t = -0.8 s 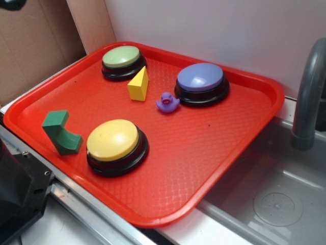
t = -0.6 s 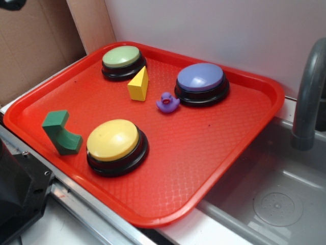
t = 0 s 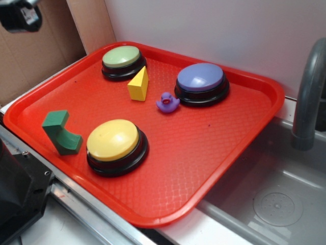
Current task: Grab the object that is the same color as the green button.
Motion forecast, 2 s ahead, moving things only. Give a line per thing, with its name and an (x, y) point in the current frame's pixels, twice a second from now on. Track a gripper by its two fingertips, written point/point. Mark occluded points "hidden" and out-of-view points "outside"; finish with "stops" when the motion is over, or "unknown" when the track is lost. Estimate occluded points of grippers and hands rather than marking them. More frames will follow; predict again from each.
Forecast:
robot's right gripper: outside/(29, 30) (12, 80)/(58, 72) (25, 111)/(68, 100) (42, 128)/(83, 119) (49, 131)/(83, 123)

